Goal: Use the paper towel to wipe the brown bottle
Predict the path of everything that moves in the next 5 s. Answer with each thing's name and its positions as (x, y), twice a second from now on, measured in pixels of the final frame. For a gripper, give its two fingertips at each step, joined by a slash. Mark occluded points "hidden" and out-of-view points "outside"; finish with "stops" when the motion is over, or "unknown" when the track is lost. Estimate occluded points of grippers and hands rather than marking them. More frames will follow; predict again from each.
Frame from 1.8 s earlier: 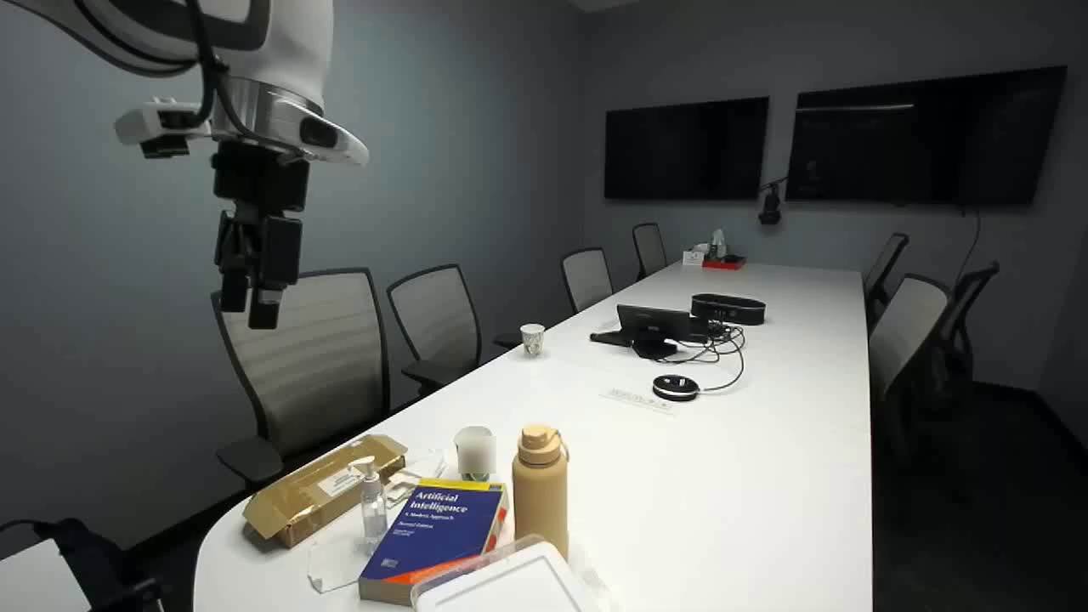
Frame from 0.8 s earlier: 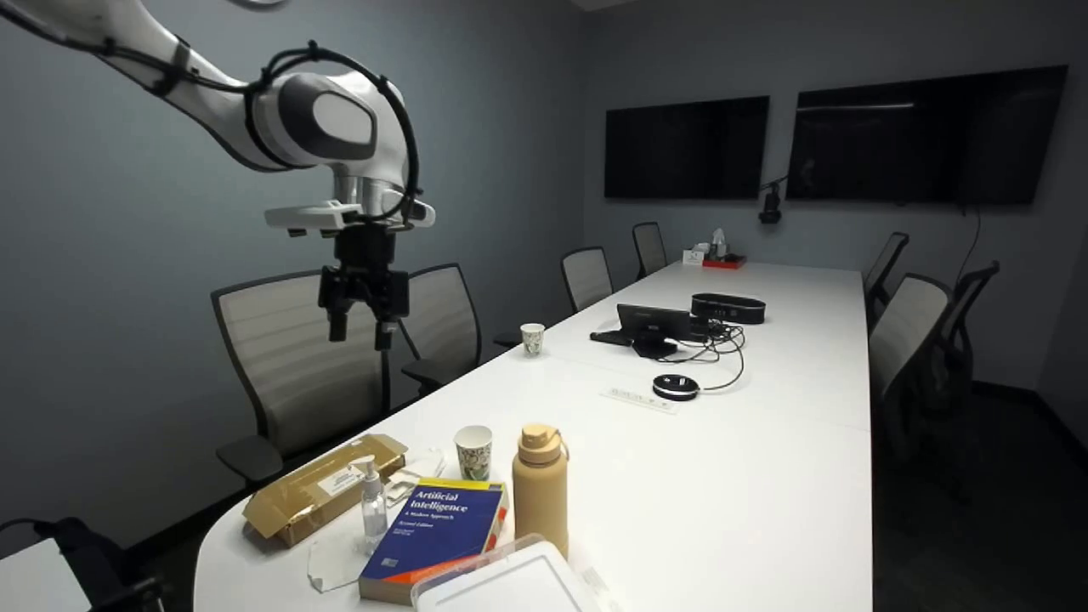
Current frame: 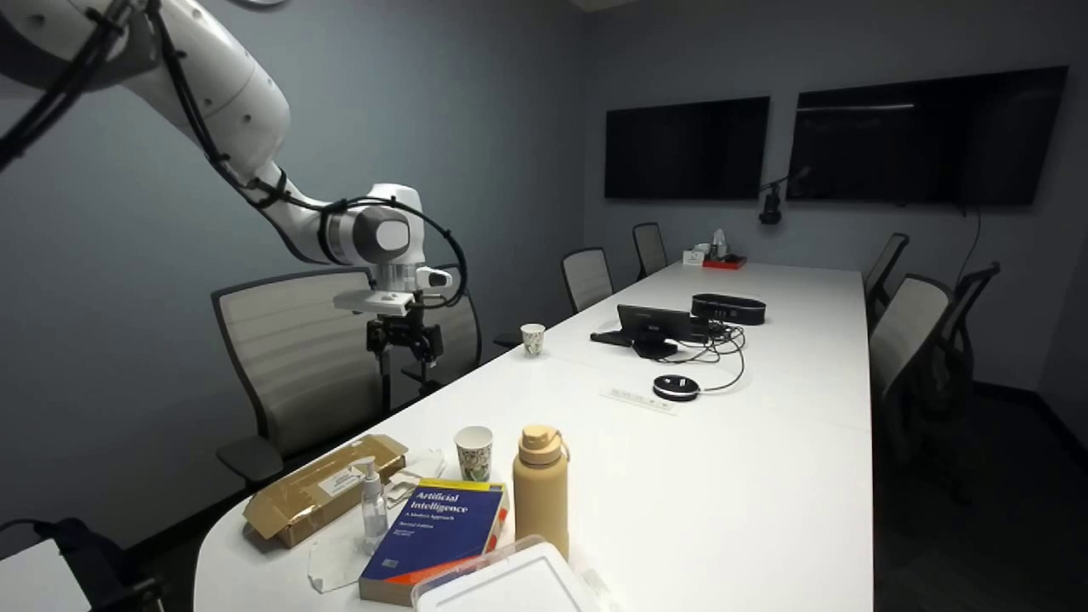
white paper towel: (410, 478) (410, 478) (410, 478) (410, 478) (410, 478) (410, 478) (410, 478) (408, 478) (406, 452) (444, 390) (506, 387)
gripper: (426, 379)/(387, 373) (431, 410)/(394, 404) (429, 443)/(392, 435) (433, 453)/(398, 445) (434, 467)/(400, 459) (436, 476)/(402, 468) (431, 483)/(409, 477) (421, 479)/(419, 479) (404, 459)/(403, 458) (445, 393)/(443, 393) (514, 390)/(512, 389)

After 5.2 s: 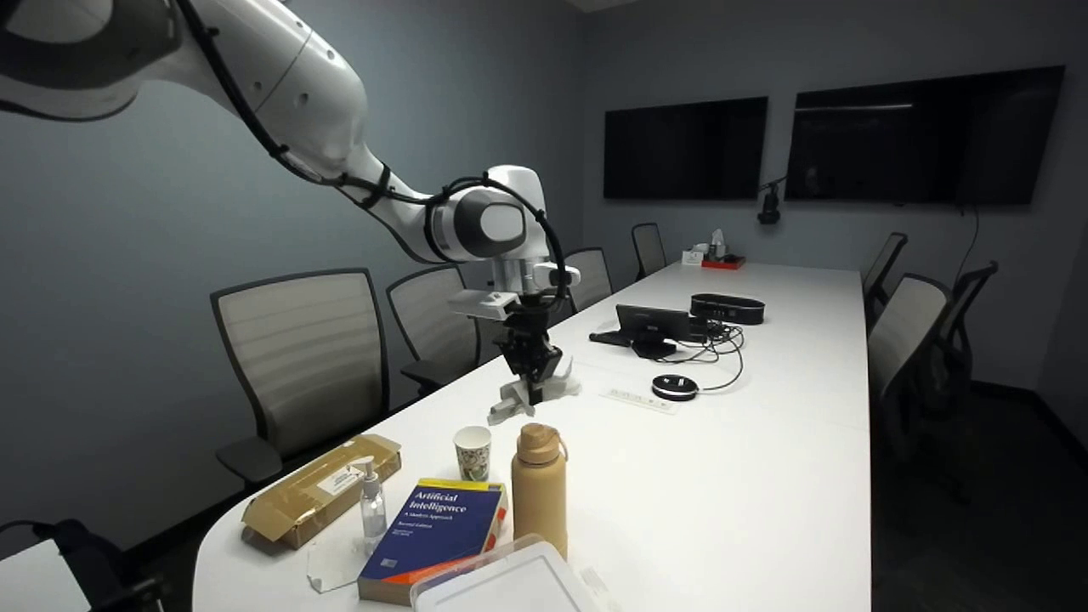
white paper towel: (532, 394) (532, 417) (526, 415) (519, 411) (517, 408) (539, 410) (543, 411) (537, 413) (518, 416) stops
gripper: (537, 403)/(535, 402) (537, 426)/(535, 426) (522, 440)/(520, 439) (502, 425)/(501, 424) (518, 421)/(517, 420) (545, 417)/(543, 416) (552, 420)/(551, 419) (537, 425)/(536, 424) (515, 433)/(515, 431) (509, 424)/(508, 422) (515, 418)/(514, 416)

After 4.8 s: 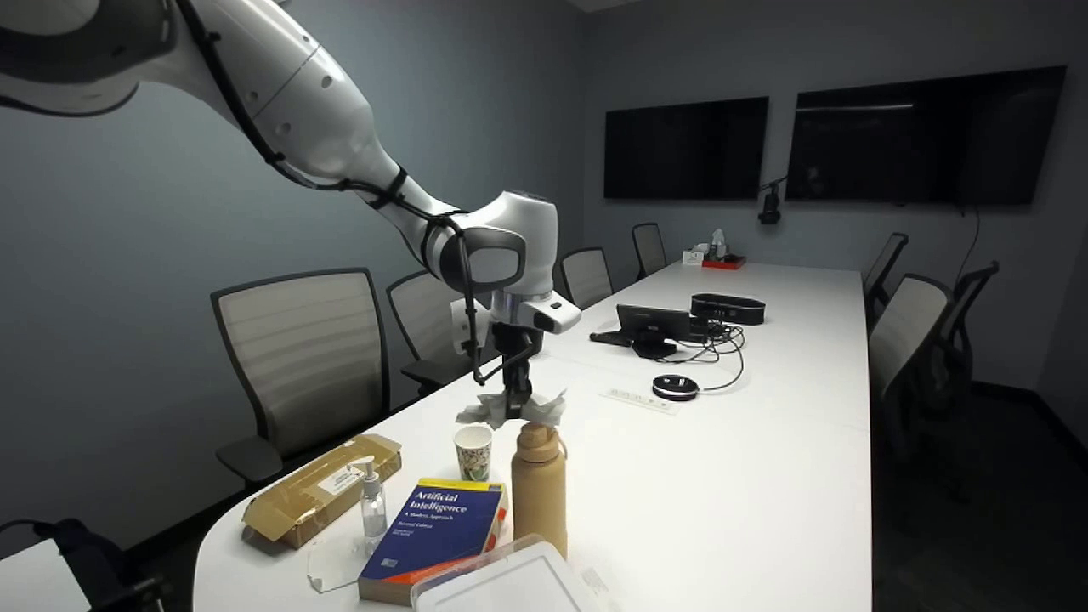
white paper towel: (512, 410) (518, 416) (525, 425) (513, 427) (516, 423) (522, 419) (526, 417) (527, 417) (526, 417) (503, 423) (480, 429)
gripper: (514, 418)/(513, 416) (519, 426)/(519, 424) (526, 434)/(525, 432) (515, 439)/(514, 437) (501, 423)/(501, 422) (515, 420)/(514, 418) (528, 427)/(528, 426) (521, 430)/(521, 429) (532, 430)/(532, 429) (518, 451)/(517, 450) (481, 444)/(481, 442)

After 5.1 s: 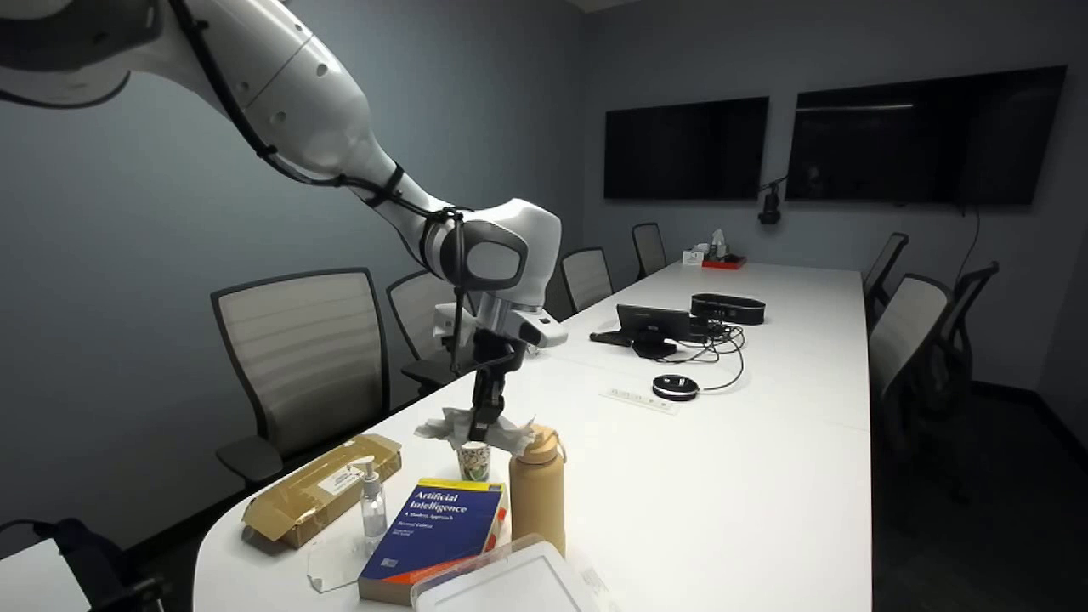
white paper towel: (474, 430) (475, 417) (476, 405) (506, 410) (529, 416) (535, 421) (520, 417) (501, 411) (506, 410) (513, 401) (494, 389)
gripper: (477, 440)/(477, 438) (470, 426)/(470, 424) (478, 414)/(477, 412) (509, 416)/(508, 415) (532, 424)/(531, 422) (538, 430)/(537, 429) (525, 426)/(524, 424) (505, 420)/(503, 418) (507, 420)/(506, 418) (516, 413)/(515, 411) (522, 398)/(521, 397)

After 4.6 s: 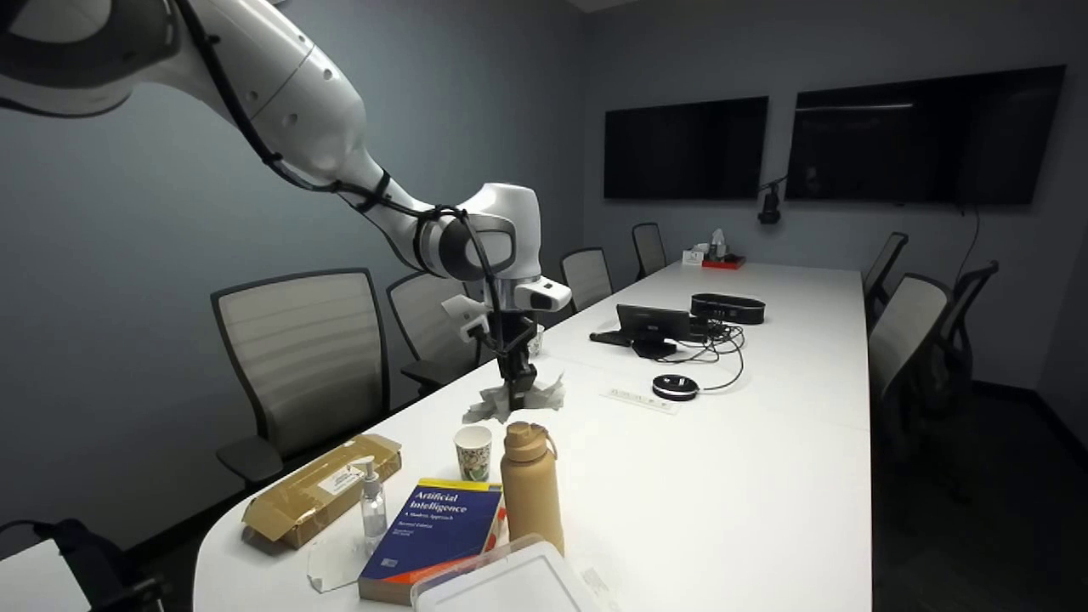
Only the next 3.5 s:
white paper towel: (515, 400) (489, 386) (463, 373) (421, 385) (395, 421) (385, 452) (383, 476) (386, 484)
gripper: (517, 409)/(516, 407) (521, 398)/(519, 397) (475, 380)/(474, 379) (421, 387)/(419, 386) (399, 425)/(397, 424) (392, 451)/(390, 450) (409, 455)/(391, 449) (431, 406)/(395, 397)

